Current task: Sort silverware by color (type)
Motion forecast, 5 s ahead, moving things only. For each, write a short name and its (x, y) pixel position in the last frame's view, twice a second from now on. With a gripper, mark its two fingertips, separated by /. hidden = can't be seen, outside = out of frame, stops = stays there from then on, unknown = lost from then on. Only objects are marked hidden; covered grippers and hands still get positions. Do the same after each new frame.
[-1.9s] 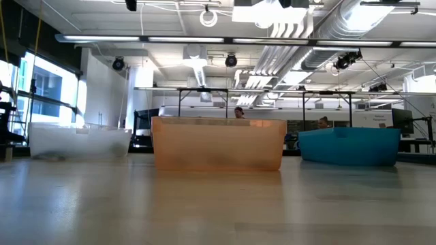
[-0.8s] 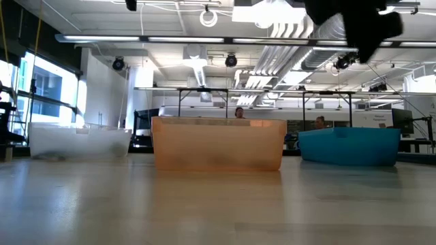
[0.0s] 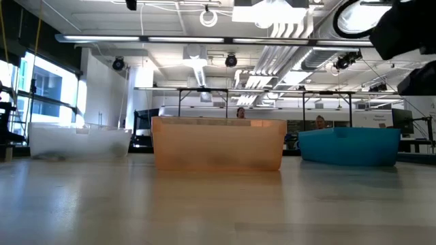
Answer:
dark wooden spoon: hidden hidden hidden (433, 198) (424, 181) (414, 159) (389, 126) (307, 55) (234, 19) (223, 4) (222, 4)
robot's right gripper: outside outside outside outside outside outside outside (290, 62)/(290, 62) (217, 3)/(217, 3) outside outside

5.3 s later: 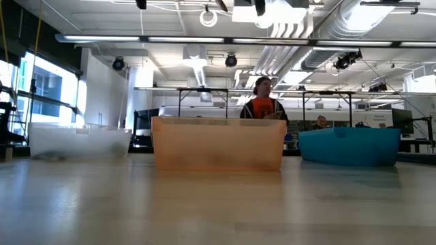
dark wooden spoon: (222, 5) (222, 5) (222, 5) (222, 6) (223, 7) (226, 8) (246, 12) (279, 22) (323, 67) (350, 110) hidden
robot's right gripper: outside outside outside outside outside outside outside (264, 14)/(264, 14) (319, 70)/(319, 70) (352, 115)/(352, 115) (356, 136)/(356, 136)

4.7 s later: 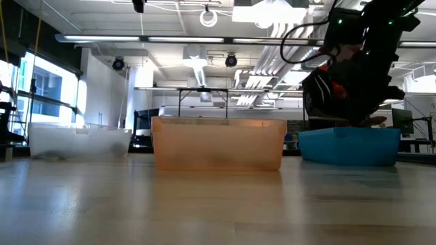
robot's right gripper: (351, 122)/(351, 122) (350, 141)/(350, 141) (343, 153)/(343, 153) (341, 157)/(342, 157) (339, 157)/(345, 158) (339, 153)/(350, 154) (319, 97)/(328, 104) (284, 2)/(285, 16) outside outside outside

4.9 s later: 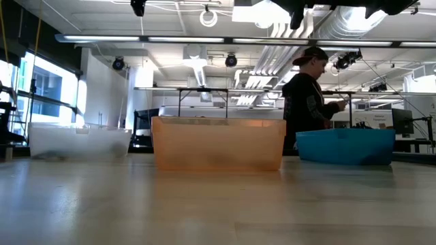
robot's right gripper: outside outside outside outside (232, 21)/(237, 32) (211, 98)/(220, 104) (209, 145)/(220, 149) (211, 160)/(221, 161) (220, 163)/(221, 163) (218, 157)/(219, 157) (220, 117)/(221, 117)

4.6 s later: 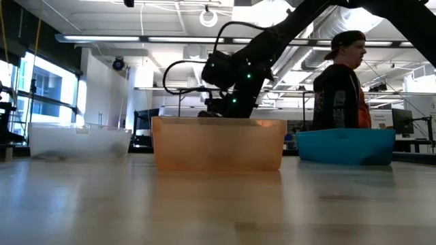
brown wooden spoon: hidden hidden hidden (275, 5) hidden hidden hidden hidden hidden (254, 22) (217, 69)
robot's right gripper: (219, 153)/(220, 153) (226, 111)/(227, 111) (259, 76)/(259, 77) outside outside outside outside outside outside outside (212, 59)/(212, 60)

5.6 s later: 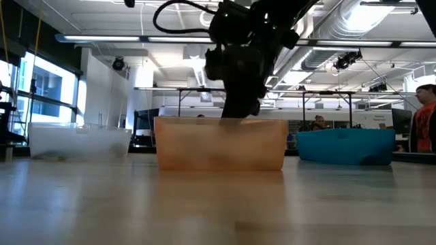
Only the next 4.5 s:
brown wooden spoon: (208, 133) (207, 143) (206, 154) (205, 161) stops
orange plastic bin: (221, 144) (219, 143) (218, 143) (214, 143) (209, 144) stops
robot's right gripper: (219, 125)/(220, 126) (222, 153)/(223, 154) (218, 154)/(220, 155) (218, 155)/(221, 156) (207, 141)/(213, 146) (219, 70)/(220, 77) (264, 48)/(266, 57) outside outside outside

